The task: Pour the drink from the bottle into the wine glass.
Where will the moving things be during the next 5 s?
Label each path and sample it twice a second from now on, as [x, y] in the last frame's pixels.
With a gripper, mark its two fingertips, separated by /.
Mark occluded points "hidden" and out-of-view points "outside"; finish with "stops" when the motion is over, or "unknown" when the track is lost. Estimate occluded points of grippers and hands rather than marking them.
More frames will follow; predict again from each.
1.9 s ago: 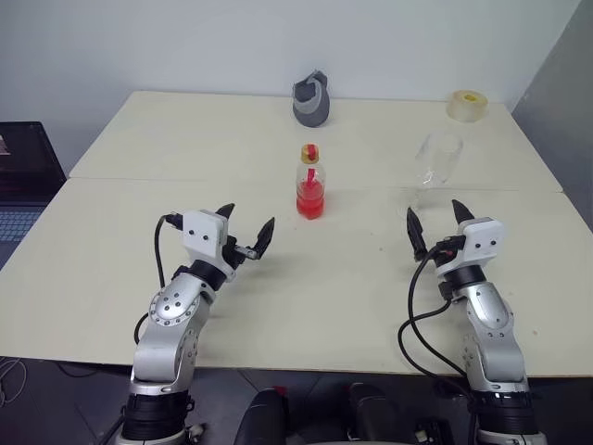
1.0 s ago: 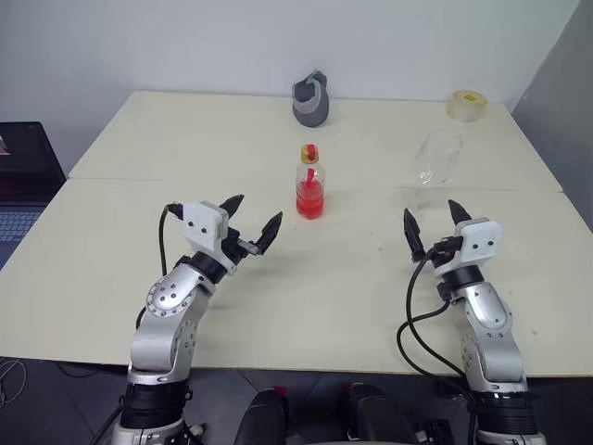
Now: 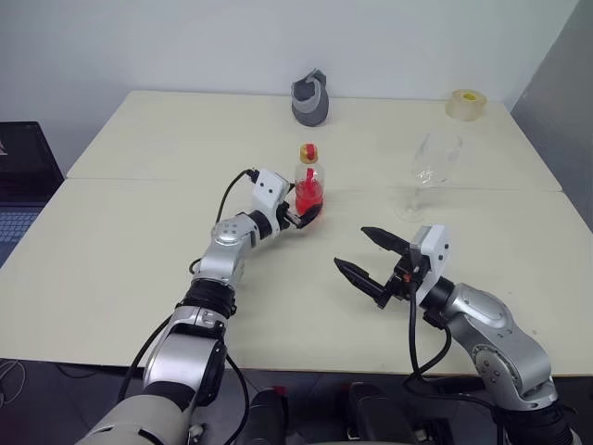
plastic bottle of red drink: [310, 185] [310, 185] [309, 186] [297, 216] [322, 258] [334, 264] [340, 261] [347, 257] [350, 253] stops
yellow bottle cap with red tape: [309, 152] [309, 152] [309, 153] [298, 185] [334, 231] [348, 238] [354, 234] [360, 229] [364, 223] stops
left gripper: [296, 184]/[322, 204] [301, 178]/[327, 194] [300, 181]/[324, 191] [291, 209]/[312, 221] [321, 244]/[338, 267] [333, 248]/[350, 274] [338, 248]/[356, 271] [344, 248]/[362, 267] [347, 244]/[365, 262] stops
right gripper: [334, 259]/[360, 228] [333, 254]/[359, 223] [332, 251]/[360, 220] [342, 252]/[370, 220] [338, 251]/[362, 208] [329, 247]/[349, 213] [336, 248]/[349, 213] [346, 252]/[353, 211] [344, 236]/[366, 199] [347, 221]/[367, 200] [351, 222]/[363, 207]

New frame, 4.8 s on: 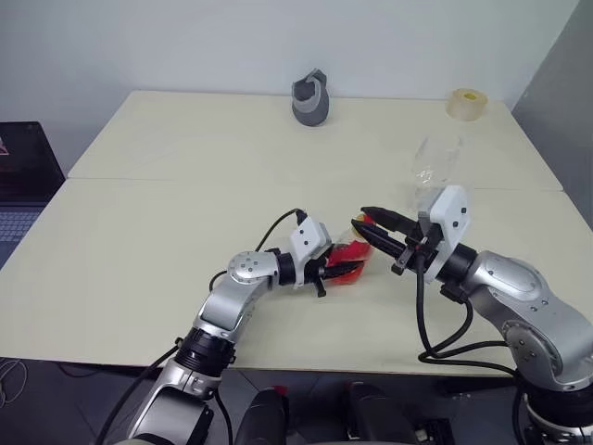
plastic bottle of red drink: [351, 252] [351, 253] [351, 254] [353, 252] [354, 250] [353, 250] [361, 250] [369, 250] [367, 247] [367, 247] [361, 247]
yellow bottle cap with red tape: [365, 222] [365, 225] [366, 227] [370, 225] [372, 224] [367, 222] [377, 222] [387, 221] [385, 218] [385, 216] [377, 217]
clear wine glass: [432, 172] [432, 172] [432, 172] [432, 172] [435, 172] [446, 174] [442, 173] [439, 172] stops
left gripper: [347, 245]/[364, 262] [346, 245]/[364, 264] [346, 245]/[364, 264] [349, 243]/[366, 262] [349, 242]/[367, 261] [347, 243]/[364, 260] [354, 243]/[372, 260] [361, 244]/[380, 261] [360, 241]/[378, 258] [360, 240]/[378, 257] [354, 241]/[372, 257]
right gripper: [351, 220]/[360, 209] [351, 226]/[366, 204] [351, 231]/[371, 202] [355, 231]/[368, 207] [362, 235]/[365, 211] [369, 244]/[378, 194] [375, 234]/[396, 191] [382, 223]/[414, 189] [381, 217]/[414, 186] [376, 213]/[409, 184] [405, 218]/[437, 193]

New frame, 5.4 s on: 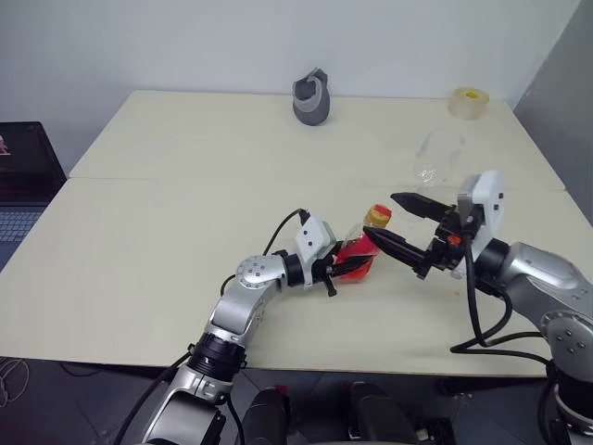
plastic bottle of red drink: [361, 247] [363, 245] [362, 243] [357, 240] [362, 244] [335, 221] [265, 185] [224, 181] [210, 185] [213, 187] [206, 187]
yellow bottle cap with red tape: [378, 216] [381, 211] [394, 212] [437, 243] [447, 281] [449, 285] [441, 281] hidden hidden hidden hidden
clear wine glass: [434, 171] [434, 171] [434, 171] [433, 171] [437, 172] [438, 174] [439, 174] [447, 175] [442, 173] [442, 173] [435, 172]
left gripper: [355, 240]/[373, 256] [356, 239]/[374, 255] [354, 237]/[373, 253] [350, 235]/[369, 249] [355, 238]/[374, 255] [327, 216]/[348, 228] [253, 184]/[277, 187] [210, 183]/[241, 184] [193, 191]/[234, 193] [162, 216]/[206, 221] [258, 210]/[285, 241]
right gripper: [362, 227]/[390, 196] [358, 220]/[379, 197] [377, 215]/[389, 201] [422, 241]/[436, 232] [429, 285]/[445, 273] [427, 287]/[451, 263] [361, 256]/[385, 224] [296, 253]/[316, 214] [284, 258]/[302, 217] [319, 258]/[342, 223] [376, 221]/[412, 212]

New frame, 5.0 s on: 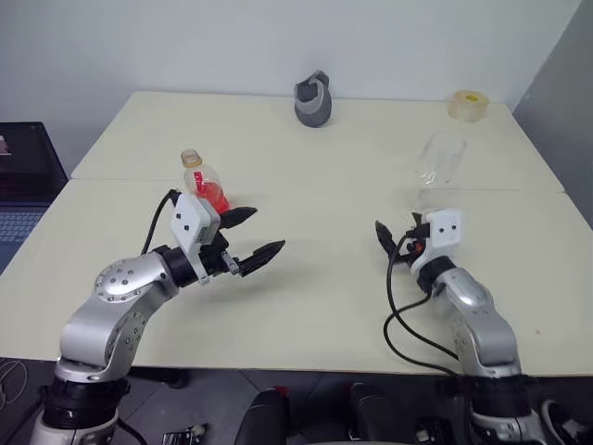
clear wine glass: [435, 172] [435, 172] [435, 172] [388, 172] [315, 175] [313, 183] stops
left gripper: [258, 210]/[285, 241] [288, 218]/[309, 257] [286, 217]/[307, 257] [253, 223]/[278, 256] [230, 219]/[259, 249] [217, 201]/[250, 229] [208, 194]/[246, 221] [175, 210]/[218, 225] [169, 206]/[212, 215] [186, 196]/[226, 204] [194, 188]/[232, 194]
right gripper: [376, 221]/[412, 212] [404, 197]/[435, 193] [408, 190]/[424, 186] [369, 191]/[383, 189] [303, 198]/[320, 194] [297, 210]/[327, 199] [307, 231]/[335, 212] [316, 257]/[339, 222] [318, 276]/[336, 228] [314, 279]/[334, 230] [310, 274]/[331, 223]

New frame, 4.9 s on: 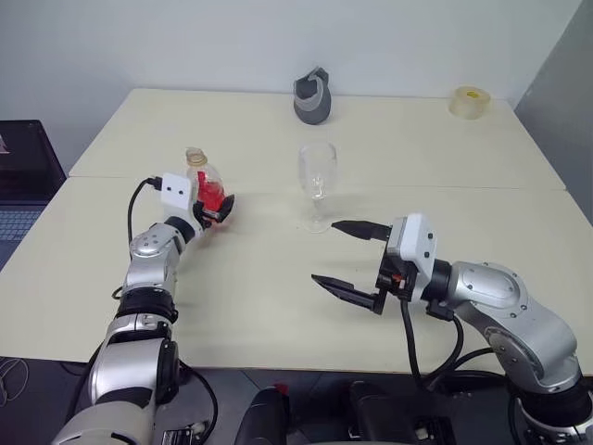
plastic bottle of red drink: [207, 185] [212, 186] [254, 133] [261, 128] [265, 122] [269, 119] [273, 116] [276, 114] [274, 110] [271, 105] [271, 105]
left gripper: [193, 188]/[233, 195] [201, 185]/[228, 189] [241, 137]/[264, 146] [258, 138]/[260, 114] [259, 132]/[263, 105] [261, 127]/[266, 100] [263, 122]/[268, 95] [264, 120]/[271, 92] [263, 115]/[269, 87] [260, 110]/[267, 81] [260, 110]/[267, 81]
right gripper: [310, 275]/[331, 224] [309, 267]/[331, 217] [316, 209]/[350, 174] [313, 201]/[350, 172] [312, 198]/[351, 172] [313, 201]/[352, 174] [314, 204]/[354, 177] stops

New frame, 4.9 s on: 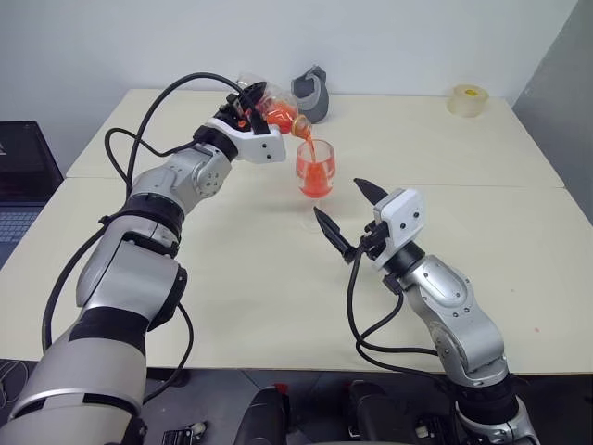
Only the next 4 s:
plastic bottle of red drink: [271, 106] [271, 104] [271, 104] [266, 108] [245, 121] [202, 181] stops
left gripper: [260, 110]/[267, 82] [259, 108]/[266, 80] [259, 108]/[266, 80] [262, 117]/[260, 89] [230, 127]/[254, 136] [187, 179]/[217, 179] [179, 190]/[219, 191] [168, 210]/[210, 212] [156, 231]/[201, 231]
right gripper: [313, 207]/[354, 179] [313, 208]/[353, 180] [313, 208]/[353, 180] [306, 212]/[342, 179] [302, 231]/[330, 190] [290, 227]/[316, 186] [288, 237]/[313, 197] [317, 237]/[344, 207] [352, 227]/[386, 211]

